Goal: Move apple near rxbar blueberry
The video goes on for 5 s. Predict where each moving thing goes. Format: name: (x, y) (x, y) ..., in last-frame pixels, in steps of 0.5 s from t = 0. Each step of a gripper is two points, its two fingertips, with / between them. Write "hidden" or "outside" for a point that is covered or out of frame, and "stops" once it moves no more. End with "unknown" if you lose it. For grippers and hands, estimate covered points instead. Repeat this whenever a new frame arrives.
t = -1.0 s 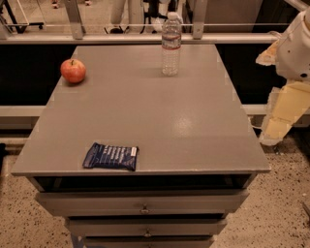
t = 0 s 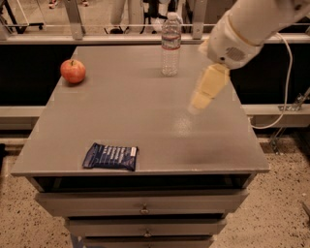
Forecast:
red apple: (73, 71) (73, 71) (73, 71) (73, 71) (73, 71) (73, 71) (73, 71) (73, 70) (72, 67) (80, 62) (99, 70)
white gripper with yellow fingers: (193, 111)/(200, 48) (169, 104)/(178, 46) (145, 96)/(156, 43) (108, 86)/(124, 39) (83, 84)/(102, 41) (68, 85)/(88, 45) (66, 84)/(81, 54) (66, 81)/(76, 59) (64, 75)/(72, 58) (75, 74)/(82, 53) (96, 85)/(103, 59)

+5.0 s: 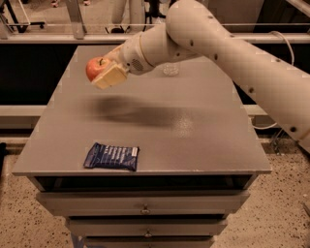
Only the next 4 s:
red apple: (99, 70) (121, 83) (134, 99) (137, 114) (140, 123) (144, 128) (146, 127) (147, 127) (148, 125)
white gripper with yellow fingers: (96, 85)/(103, 59) (119, 100)/(123, 69) (135, 118)/(135, 83) (138, 132)/(135, 96) (142, 140)/(137, 105) (146, 145)/(139, 111) (148, 144)/(141, 111) (153, 147)/(145, 106) (165, 156)/(151, 91)

